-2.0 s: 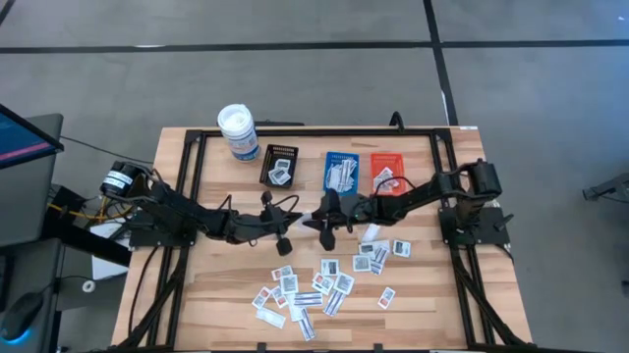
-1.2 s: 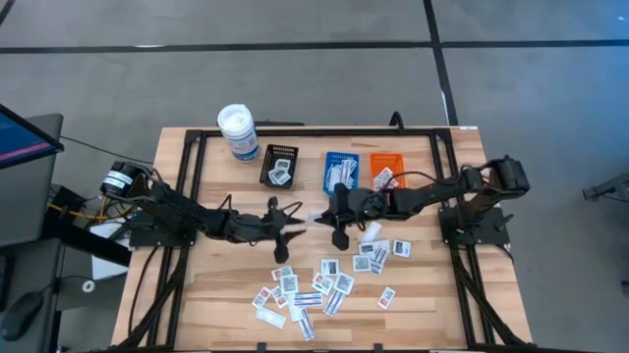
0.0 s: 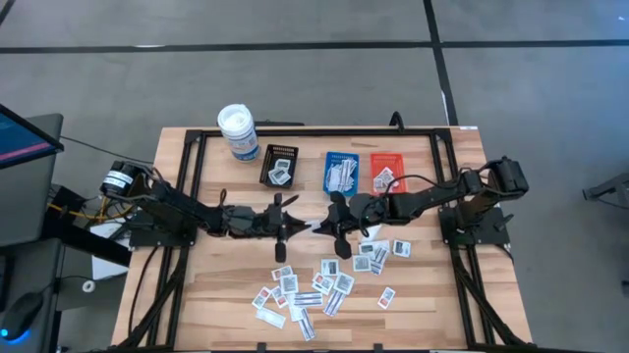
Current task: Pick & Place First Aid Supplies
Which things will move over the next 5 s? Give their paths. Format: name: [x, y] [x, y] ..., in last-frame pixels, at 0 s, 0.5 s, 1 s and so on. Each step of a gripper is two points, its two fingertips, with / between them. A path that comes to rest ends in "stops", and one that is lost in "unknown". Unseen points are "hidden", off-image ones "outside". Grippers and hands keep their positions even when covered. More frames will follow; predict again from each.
long white bandage packet: [317, 226] [317, 225] [322, 227] [326, 212] [331, 192] [335, 173] stops
right gripper: [312, 230]/[312, 232] [313, 228]/[313, 230] [317, 231]/[317, 233] [321, 213]/[321, 218] [326, 190]/[326, 199] [330, 168]/[331, 179] [333, 186]/[332, 195] [335, 200]/[334, 210] stops

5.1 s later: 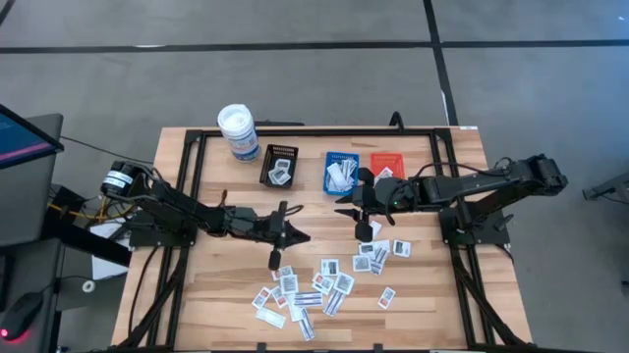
small red-printed packet: [282, 273] [282, 273] [282, 273] [282, 273] [282, 273] [282, 274] [283, 274] [283, 274] [284, 273] [289, 255] [291, 250]
left gripper: [311, 237]/[311, 239] [297, 253]/[296, 259] [278, 259]/[278, 268] [275, 263]/[275, 271] [278, 266]/[277, 273] [278, 268]/[277, 273] [279, 268]/[278, 273] [280, 268]/[279, 274] [282, 268]/[281, 271] [284, 251]/[284, 253] [286, 246]/[286, 248]
right gripper: [335, 201]/[334, 211] [337, 207]/[336, 216] [332, 195]/[331, 204] [334, 195]/[332, 203] [327, 199]/[325, 208] [326, 205]/[325, 214] [327, 212]/[326, 221] [328, 220]/[327, 228] [329, 220]/[328, 228] [329, 220]/[328, 228] [308, 234]/[306, 242]

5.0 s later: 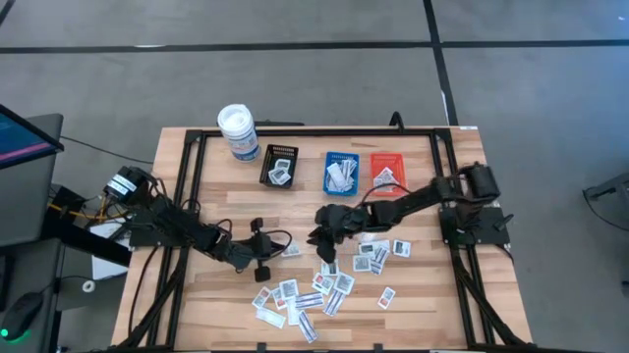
small red-printed packet: [291, 250] [293, 247] [295, 238] hidden hidden hidden hidden hidden hidden hidden [385, 177]
left gripper: [286, 246]/[286, 248] [288, 243]/[288, 245] [289, 233]/[289, 235] stops
right gripper: [308, 234]/[306, 242] [301, 240]/[300, 246] [298, 241]/[298, 243] [304, 236]/[304, 238] [320, 227]/[320, 228] [364, 202]/[364, 204] [380, 183]/[380, 186] [381, 179]/[378, 187] [379, 189]/[375, 199] [375, 208]/[370, 218] [370, 226]/[365, 237]

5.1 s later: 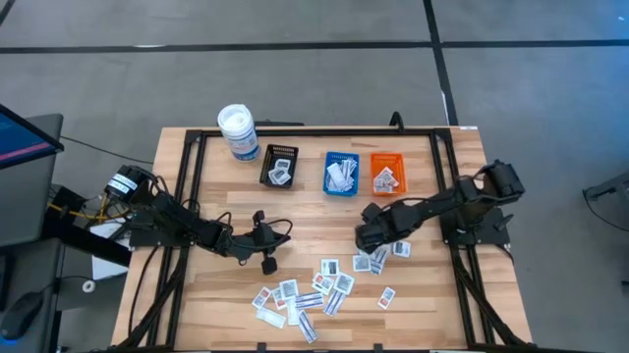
right gripper: [370, 229]/[364, 241] [369, 227]/[364, 238] [368, 229]/[365, 236] [368, 230]/[366, 234] [366, 227]/[365, 230] [357, 206]/[356, 209] [345, 176]/[344, 178] [346, 166]/[345, 176] [356, 192]/[356, 203] [366, 219]/[366, 230] [370, 234]/[370, 246]

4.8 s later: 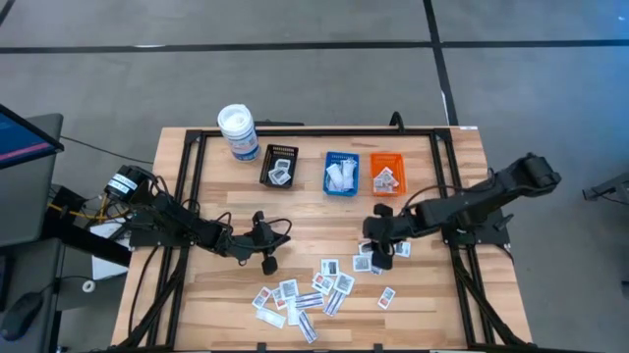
square black-printed packet: [367, 249] [362, 248] [357, 246] [352, 244] [347, 240] [343, 236] [341, 234] [340, 234] [336, 227] [327, 212] [319, 198]
long white bandage packet: [376, 247] hidden hidden hidden hidden [360, 242] stops
left gripper: [290, 236]/[290, 239] [290, 236]/[290, 239] [290, 236]/[290, 239] [290, 235]/[290, 238] [290, 235]/[290, 238] [290, 235]/[290, 238] [290, 235]/[290, 238] [290, 235]/[290, 238] [290, 233]/[290, 236] [291, 227]/[291, 230] [292, 222]/[292, 225]
right gripper: [372, 234]/[372, 246] [365, 235]/[366, 245] [358, 235]/[360, 245] [352, 235]/[354, 244] [346, 234]/[348, 243] [340, 233]/[343, 242] [338, 233]/[340, 238] [337, 232]/[338, 235] [332, 224]/[333, 227] [322, 208]/[323, 210] [313, 192]/[313, 194]

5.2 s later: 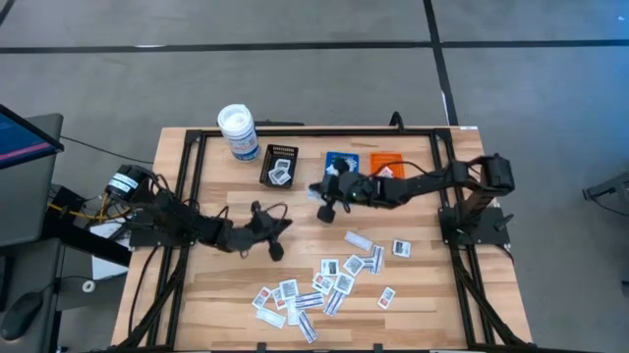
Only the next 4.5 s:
square black-printed packet: [316, 192] [314, 205] [313, 214] [312, 214] [312, 215] [313, 226] [313, 225] [313, 225] [313, 225] [311, 213]
left gripper: [292, 220]/[293, 223] [301, 215]/[301, 219] [306, 211]/[307, 218] [307, 214]/[307, 216] [307, 215]/[307, 217] [306, 225]/[306, 227] [306, 225]/[306, 227] [306, 225]/[306, 227] [306, 225]/[306, 227] [303, 215]/[303, 217]
right gripper: [309, 185]/[309, 187] [308, 199]/[308, 201] [309, 208]/[309, 210] [308, 208]/[308, 210] [314, 208]/[313, 218] [313, 222]/[313, 235] [311, 217]/[308, 223] [308, 220]/[307, 224] [306, 219]/[306, 221] [314, 205]/[312, 211]

